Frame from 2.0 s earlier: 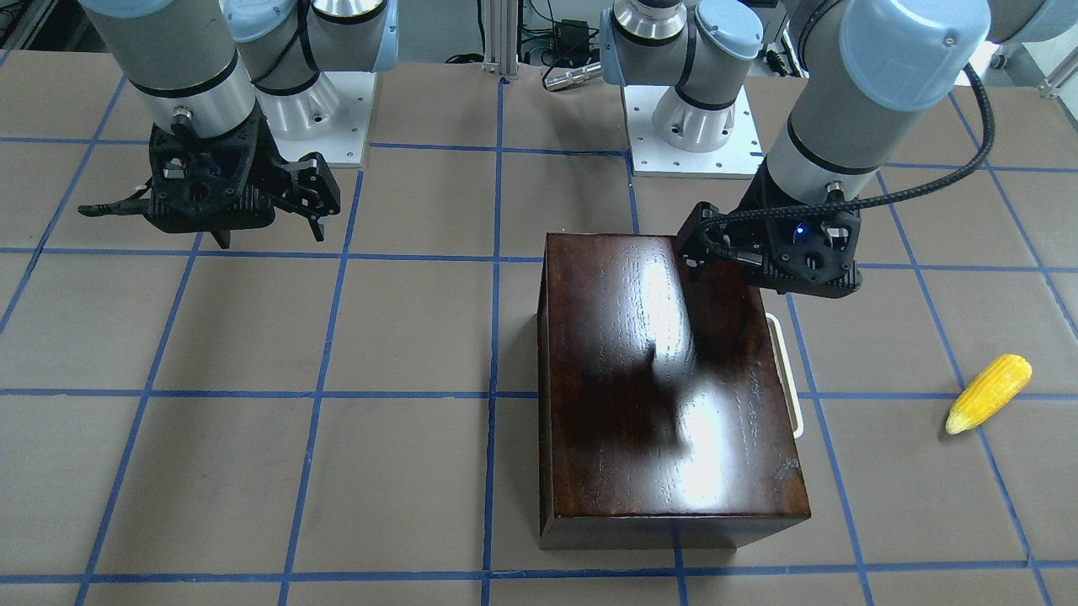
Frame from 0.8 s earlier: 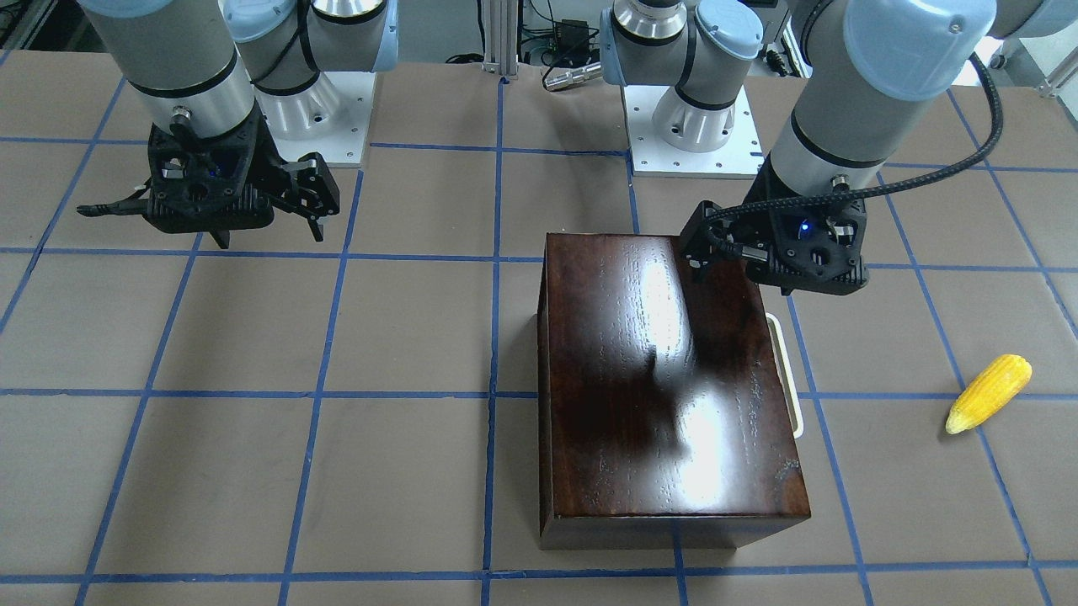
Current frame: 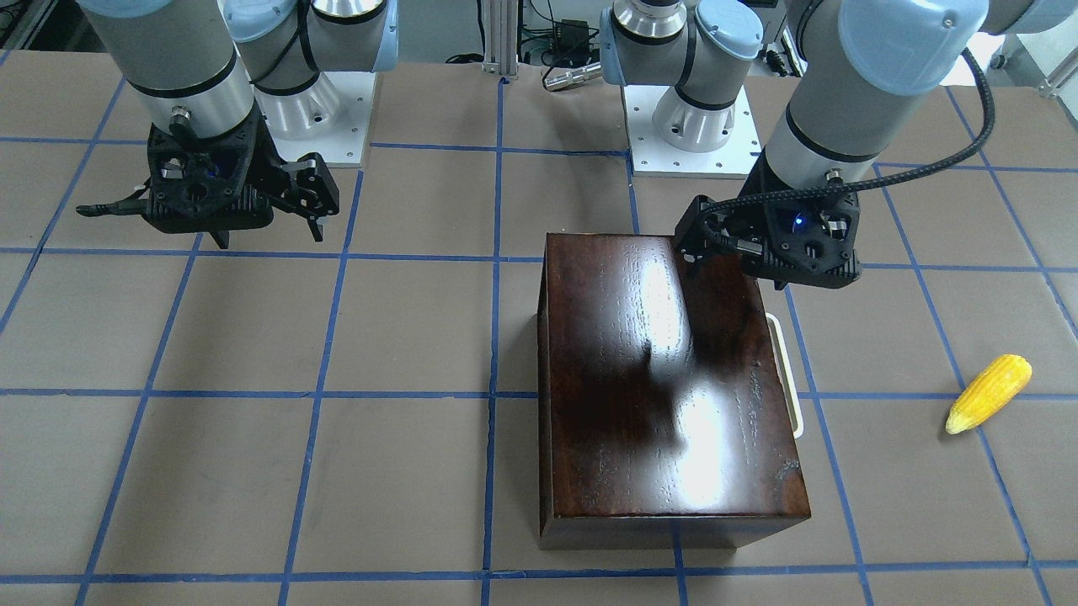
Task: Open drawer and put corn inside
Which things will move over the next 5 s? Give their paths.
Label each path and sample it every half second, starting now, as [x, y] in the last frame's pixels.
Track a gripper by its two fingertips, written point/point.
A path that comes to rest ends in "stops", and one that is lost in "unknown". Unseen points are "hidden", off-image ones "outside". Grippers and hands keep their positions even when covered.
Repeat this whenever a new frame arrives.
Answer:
robot's left gripper: [771, 285]/[692, 274] [811, 298]/[733, 292] [878, 316]/[803, 314] [920, 352]/[851, 342] [898, 372]/[838, 358] [865, 390]/[809, 372] [843, 405]/[791, 384] [834, 413]/[783, 391] [827, 416]/[778, 394] stops

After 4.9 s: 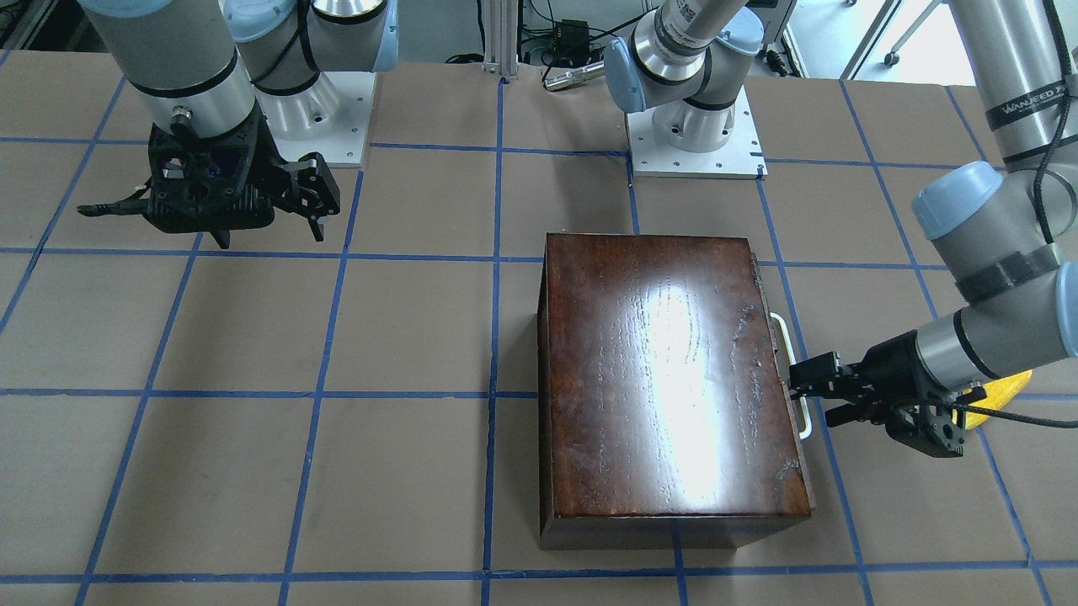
wooden drawer with white handle: [675, 384] [679, 384] [685, 384] [693, 384] [699, 384] [704, 384] [709, 384] [713, 384] [724, 384] [742, 384] [758, 384]
robot's left gripper: [823, 420]/[775, 399] [829, 423]/[780, 403] [833, 427]/[784, 403] [847, 428]/[796, 405] [854, 428]/[802, 404] [860, 425]/[808, 402] [865, 423]/[814, 401] [872, 420]/[822, 398] [882, 422]/[831, 397] [901, 423]/[850, 396] [921, 427]/[868, 400]

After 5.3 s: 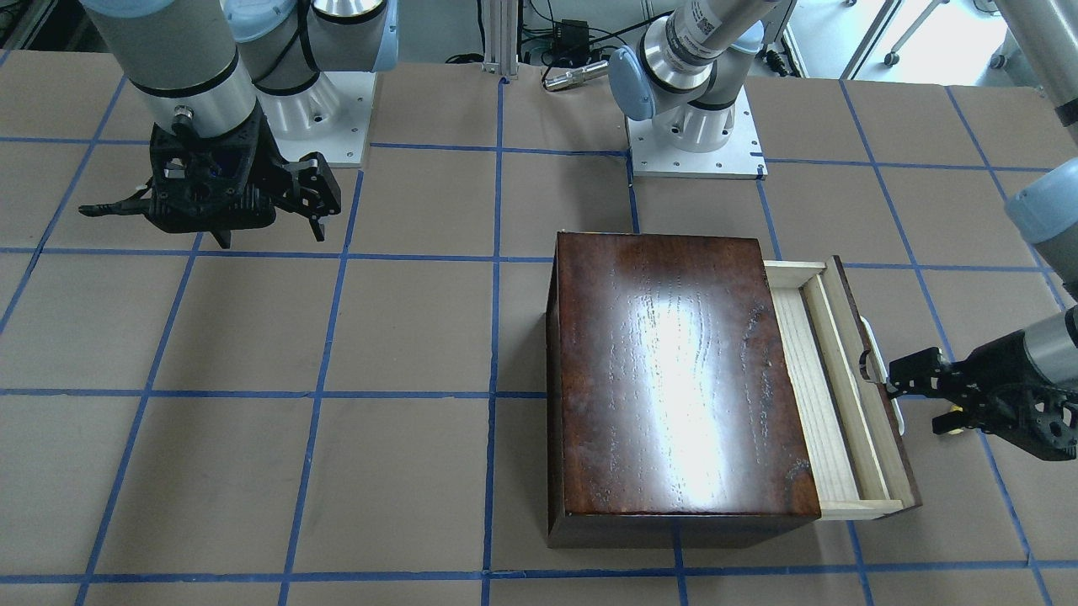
yellow corn cob: [989, 392] [989, 392] [989, 392] [989, 392] [989, 392] [989, 392] [989, 392] [989, 392] [989, 392] [998, 392] [1016, 379]
robot's left gripper: [929, 426]/[875, 398] [946, 423]/[893, 395] [959, 410]/[904, 386] [1009, 392]/[949, 369] [1046, 382]/[988, 347] [1043, 392]/[992, 346] [1030, 404]/[985, 357] [1015, 413]/[975, 365] [1011, 420]/[973, 375] [1003, 406]/[986, 384] [1029, 392]/[1007, 371]

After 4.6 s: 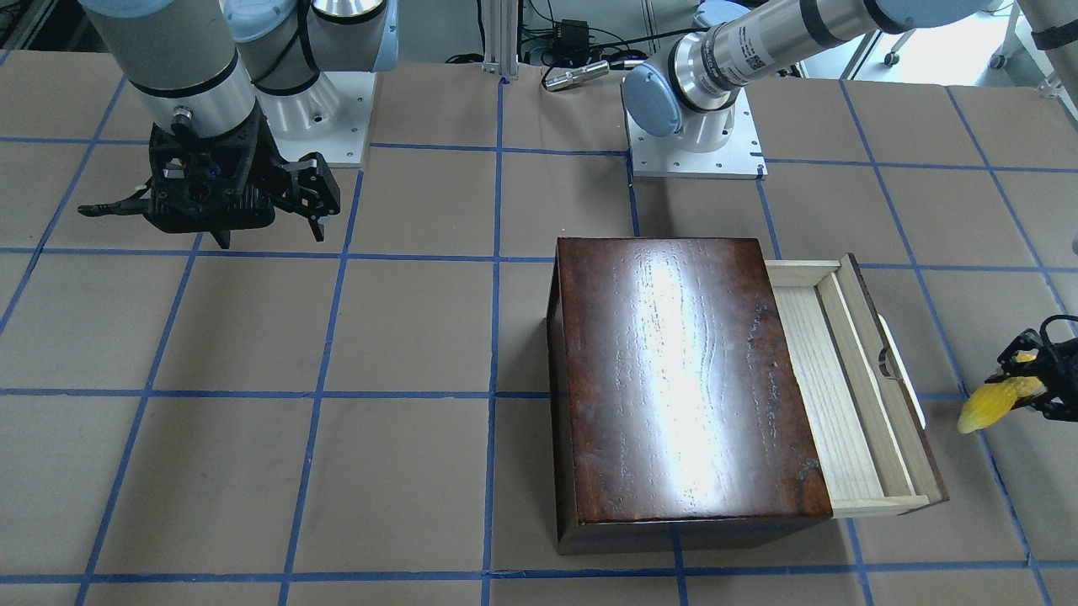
yellow corn cob: [1000, 392] [1021, 374] [1028, 354] [985, 347] [918, 358] [850, 370] [837, 380] [827, 389] stops
robot's left gripper: [1007, 404]/[989, 382] [1038, 386]/[1013, 366] [1037, 356]/[1017, 347] [995, 339]/[973, 334] [898, 353]/[877, 352] [855, 366]/[835, 365] [844, 377]/[825, 376] [848, 389]/[808, 387] [886, 385]/[815, 382] [906, 364]/[829, 367] [833, 329]/[751, 331]

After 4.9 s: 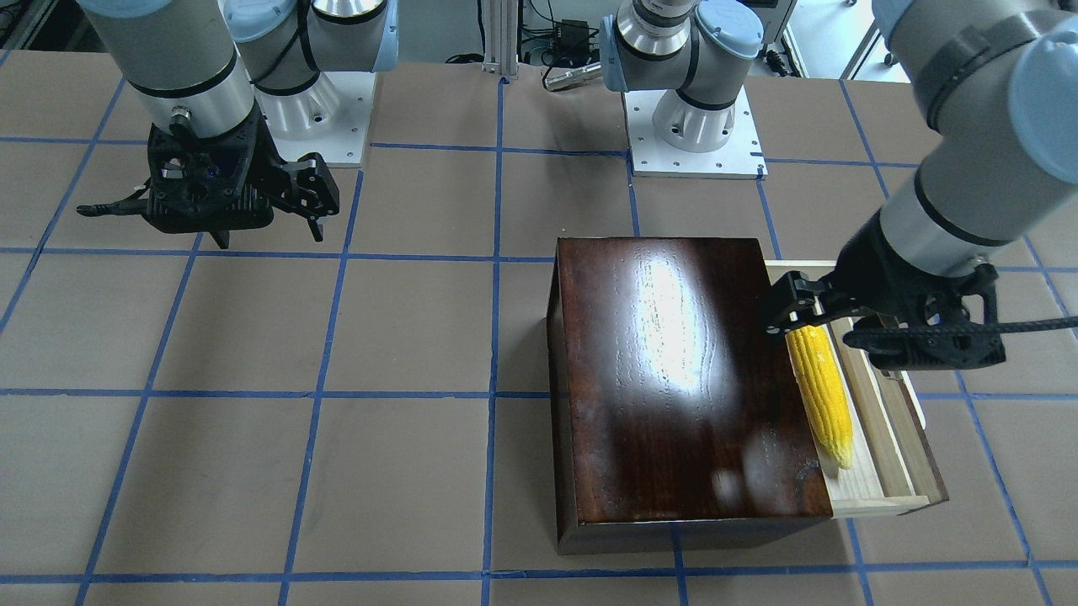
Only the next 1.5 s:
robot's left gripper: [852, 336]/[769, 339] [776, 300]/[694, 298] [754, 275]/[672, 271] [770, 277]/[690, 275]

